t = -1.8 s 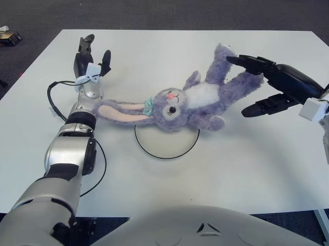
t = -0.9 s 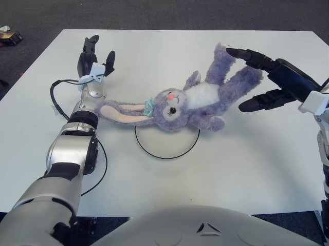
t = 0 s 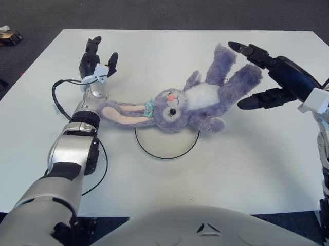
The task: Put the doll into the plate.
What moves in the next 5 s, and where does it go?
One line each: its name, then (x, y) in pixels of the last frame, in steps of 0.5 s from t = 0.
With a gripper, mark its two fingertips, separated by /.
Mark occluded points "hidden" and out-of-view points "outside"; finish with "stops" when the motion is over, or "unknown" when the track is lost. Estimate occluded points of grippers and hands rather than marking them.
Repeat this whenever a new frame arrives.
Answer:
purple plush rabbit doll: (189, 100) (189, 100) (189, 100) (189, 100) (189, 100) (189, 100) (190, 99) (190, 100) (188, 102) (184, 105) (181, 107)
white plate with black rim: (167, 130) (167, 130) (167, 130) (167, 130) (167, 130) (168, 130) (168, 130) (168, 130) (167, 131) (163, 133) (161, 136)
right gripper: (238, 105)/(229, 44) (245, 99)/(238, 40) (251, 94)/(247, 37) (248, 96)/(246, 47) (239, 88)/(239, 51) (252, 79)/(239, 53) (267, 72)/(239, 55) (262, 75)/(235, 59) (255, 80)/(230, 66) (247, 83)/(226, 71) (241, 85)/(222, 74)

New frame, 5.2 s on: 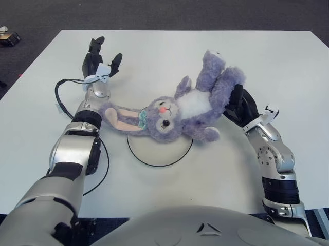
purple plush rabbit doll: (180, 108) (176, 109) (173, 110) (174, 109) (176, 106) (177, 105) stops
white plate with black rim: (160, 137) (157, 141) stops
right gripper: (239, 86)/(220, 75) (233, 86)/(215, 76) (229, 87)/(211, 77) (232, 84)/(213, 73) (239, 78)/(218, 64) (247, 72)/(223, 53) (251, 63)/(234, 47) (255, 54)/(245, 41) (259, 45)/(257, 35) (243, 70)/(253, 31) (231, 88)/(233, 38)

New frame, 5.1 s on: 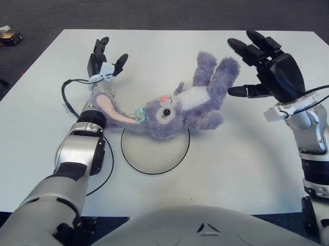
purple plush rabbit doll: (177, 104) (178, 103) (177, 101) (176, 100) (174, 99) (174, 99) (173, 98) (172, 96) stops
left gripper: (126, 54)/(108, 37) (130, 55)/(112, 38) (138, 53)/(120, 35) (143, 53)/(126, 34) (144, 54)/(128, 34) (145, 53)/(128, 33) (146, 52)/(129, 31) (147, 52)/(130, 31) (147, 53)/(130, 32) stops
right gripper: (229, 91)/(228, 40) (225, 101)/(214, 52) (225, 110)/(206, 63) (228, 118)/(202, 72) (229, 126)/(198, 84) (227, 131)/(194, 92) (223, 131)/(192, 93) (218, 124)/(190, 86) (209, 118)/(185, 78) (203, 115)/(181, 73) (198, 116)/(178, 70)

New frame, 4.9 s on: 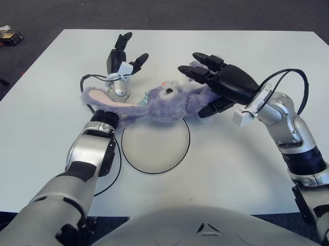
purple plush rabbit doll: (171, 96) (172, 97) (172, 98) (172, 96) (172, 94) (174, 93) (175, 92) (177, 92) (179, 92) (179, 92) (172, 91)
right gripper: (199, 114)/(178, 68) (196, 122)/(174, 77) (198, 126)/(178, 84) (197, 124)/(181, 84) (197, 120)/(184, 82) (198, 115)/(190, 82) (198, 110)/(195, 81) (199, 109)/(197, 80) (200, 108)/(198, 79) (202, 107)/(199, 77) (199, 104)/(193, 74)

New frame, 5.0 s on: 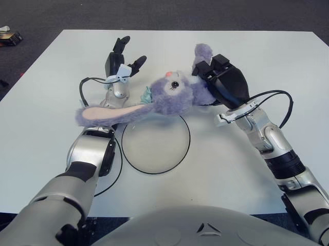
purple plush rabbit doll: (172, 91) (159, 92) (153, 97) (148, 103) (145, 109) (144, 115) (147, 126) (147, 131) (149, 135) (149, 134) (148, 132)
left gripper: (145, 57)/(129, 37) (131, 54)/(113, 34) (116, 56)/(97, 37) (101, 57)/(82, 39) (95, 59)/(76, 42) (93, 60)/(74, 43) (89, 63)/(68, 46) stops
right gripper: (199, 104)/(193, 74) (192, 100)/(182, 71) (188, 100)/(176, 73) (184, 100)/(169, 75) (181, 101)/(165, 79) (180, 102)/(162, 83) (185, 110)/(163, 91) (185, 113)/(162, 95) (188, 118)/(164, 100) (188, 119)/(163, 100) (189, 127)/(156, 100)

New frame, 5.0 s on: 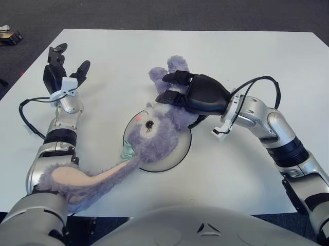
purple plush rabbit doll: (148, 132) (148, 132) (152, 131) (153, 131) (153, 131) (153, 131) (154, 132) (154, 132) (155, 131) (155, 129) (155, 127)
left gripper: (88, 61)/(66, 45) (90, 61)/(67, 45) (91, 61)/(68, 45) (94, 63)/(72, 46) (94, 63)/(73, 46) (96, 63)/(75, 46) (100, 61)/(79, 44) (103, 61)/(82, 43) (108, 58)/(89, 39) (124, 56)/(108, 36) (130, 54)/(114, 34)
right gripper: (189, 127)/(156, 100) (189, 128)/(154, 98) (196, 130)/(159, 97) (206, 127)/(168, 92) (208, 123)/(172, 85) (210, 119)/(176, 78) (222, 104)/(194, 55) (230, 82)/(214, 29) (232, 70)/(228, 15) (226, 70)/(231, 17) (229, 68)/(237, 17)

